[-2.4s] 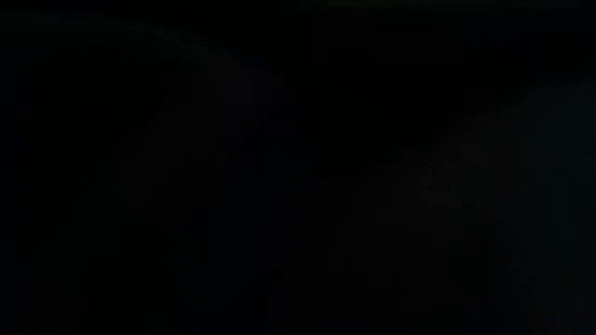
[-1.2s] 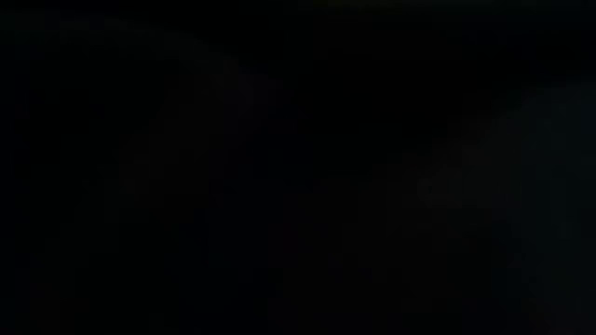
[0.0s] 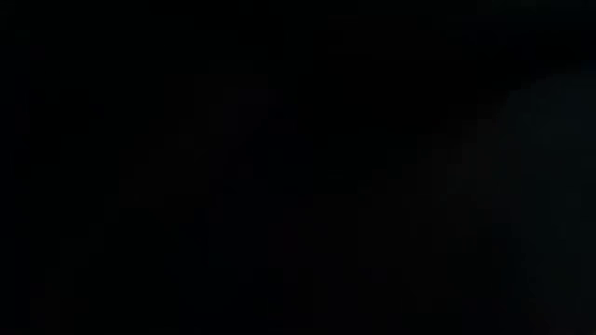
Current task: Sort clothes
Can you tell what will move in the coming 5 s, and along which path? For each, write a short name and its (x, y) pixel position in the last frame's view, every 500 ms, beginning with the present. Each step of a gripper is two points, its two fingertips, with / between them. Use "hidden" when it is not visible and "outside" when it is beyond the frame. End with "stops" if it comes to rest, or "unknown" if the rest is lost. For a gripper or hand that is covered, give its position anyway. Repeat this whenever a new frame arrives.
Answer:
black garment: (298, 167) (295, 156) (256, 51) (274, 36) (330, 29) (314, 26) (275, 42) (242, 61) stops

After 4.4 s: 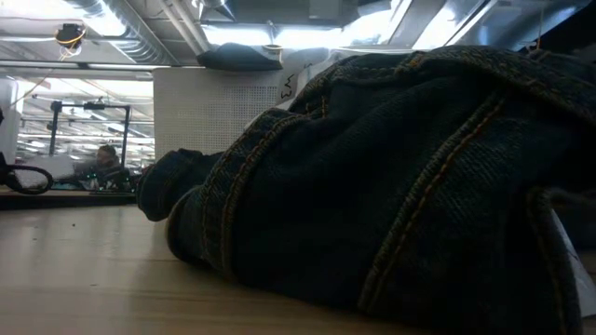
white and gray socks: (305, 93) (303, 96) (301, 99) (296, 105) (287, 89) hidden (321, 15) (332, 12) (350, 8) hidden hidden
robot gripper: outside outside outside (319, 79)/(363, 79) (334, 61)/(348, 65) outside (328, 7)/(339, 13) outside outside outside (285, 130)/(307, 135)

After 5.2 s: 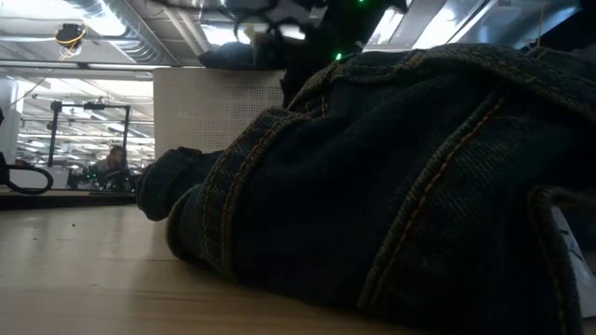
blue denim jeans: (396, 191) (394, 188) (399, 186) (414, 185) (424, 184) stops
robot gripper: (285, 130)/(307, 135) (264, 156)/(284, 161) (255, 152)/(272, 156) (263, 102)/(277, 105) (267, 72)/(279, 74) outside outside outside outside outside outside

